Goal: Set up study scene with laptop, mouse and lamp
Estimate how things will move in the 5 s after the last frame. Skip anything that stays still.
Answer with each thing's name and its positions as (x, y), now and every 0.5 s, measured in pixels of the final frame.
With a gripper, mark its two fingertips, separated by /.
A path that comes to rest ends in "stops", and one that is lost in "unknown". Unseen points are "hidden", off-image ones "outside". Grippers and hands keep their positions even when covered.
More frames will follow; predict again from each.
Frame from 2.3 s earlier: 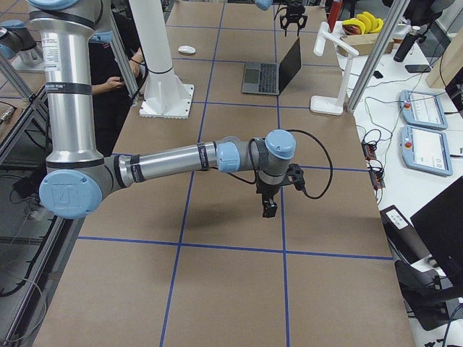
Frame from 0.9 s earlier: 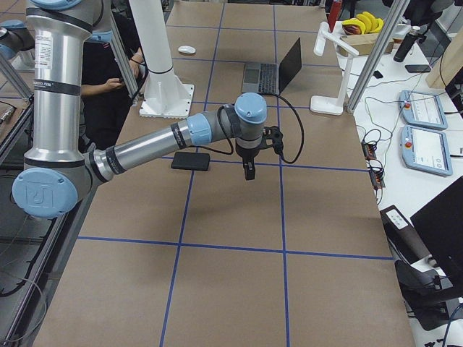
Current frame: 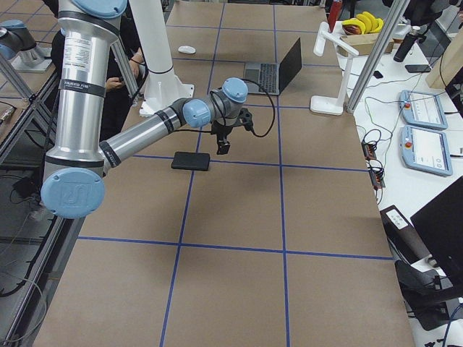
robot's left gripper: outside outside/(232, 2) (234, 8)/(233, 14) (229, 21)/(229, 28) (227, 25)/(226, 30) stops
robot's right gripper: (213, 136)/(219, 154) (215, 135)/(220, 153) (213, 141)/(217, 159) (209, 145)/(213, 162) (203, 144)/(204, 161) (205, 151)/(205, 168) (205, 155)/(204, 172) (200, 157)/(199, 171) (195, 158)/(195, 171) (193, 161)/(192, 172) (191, 162)/(190, 171)

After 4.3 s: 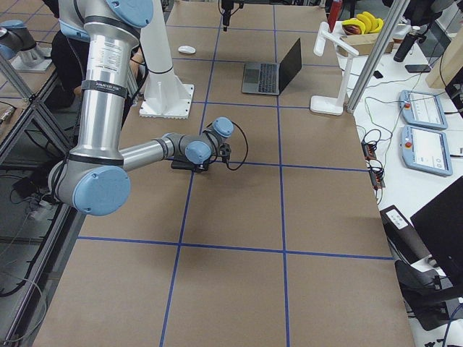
black mouse pad: (191, 161) (191, 161) (191, 161) (194, 160) (200, 155) (219, 137) (237, 119) (252, 110) (264, 110) (266, 103) (266, 96)
robot's left gripper: (226, 27)/(223, 32) (226, 27)/(223, 32) (225, 27)/(223, 32) (225, 27)/(223, 32) (225, 27)/(223, 32) (224, 27)/(223, 32) (220, 29)/(219, 35) (211, 28)/(209, 34) (198, 33)/(196, 40) (190, 37)/(187, 43) (187, 39)/(182, 45)
robot's right gripper: (194, 160)/(193, 171) (191, 161)/(191, 172) (190, 165)/(190, 170) (192, 164)/(192, 165) (197, 159)/(197, 159) (211, 141)/(211, 141) (236, 109)/(236, 110) (252, 102)/(252, 103) (262, 102)/(262, 103) (267, 104)/(267, 104) (270, 100)/(270, 100)

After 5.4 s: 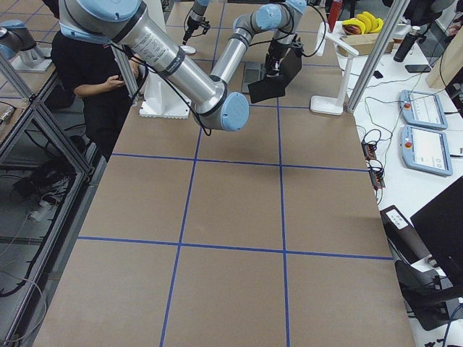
black mouse pad: (267, 90) (262, 103) (258, 116) (255, 126) stops
robot's left gripper: (186, 39)/(182, 45) (186, 40)/(182, 46) (185, 41)/(180, 47) (185, 41)/(180, 48) (185, 42)/(181, 48) (185, 45)/(181, 51) (186, 46)/(181, 51) stops
robot's right gripper: (265, 81)/(265, 82) (260, 82)/(261, 83) (258, 82)/(260, 88) (258, 77)/(262, 89) (258, 80)/(263, 91) (258, 81)/(263, 93) stops

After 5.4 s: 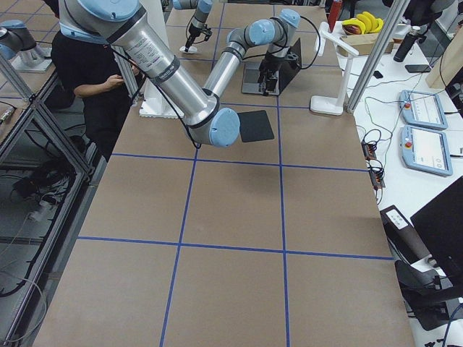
white computer mouse: (189, 49) (198, 50) (206, 51) (217, 54) (230, 63) (244, 72) hidden hidden hidden hidden hidden
robot's left gripper: (187, 48)/(184, 52) (193, 45)/(190, 49) (203, 46)/(200, 49) (215, 54)/(213, 57) (230, 60)/(228, 64) (242, 70)/(241, 74) (252, 84)/(251, 89) (254, 100)/(254, 105) (254, 109)/(256, 115) (254, 110)/(256, 117) (255, 100)/(256, 108)
robot's right gripper: (259, 84)/(264, 96) (258, 86)/(263, 98) (269, 99)/(277, 112) (277, 110)/(286, 125) (281, 119)/(289, 135) (284, 126)/(292, 142) (288, 138)/(297, 156) (290, 142)/(299, 161) (290, 143)/(299, 161) (290, 144)/(298, 162) (282, 157)/(289, 177)

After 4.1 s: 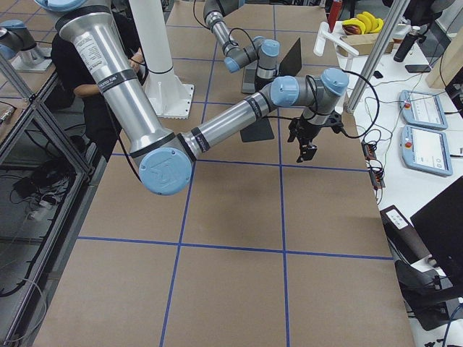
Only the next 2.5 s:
robot's left gripper: (254, 110)/(256, 115) (254, 109)/(256, 117) (255, 96)/(256, 103) (261, 52)/(258, 58) (277, 11)/(274, 16) outside
robot's right gripper: (290, 143)/(299, 161) (289, 144)/(298, 163) (281, 159)/(288, 181) (281, 170)/(285, 192) (272, 198)/(274, 221) (258, 212)/(258, 237)

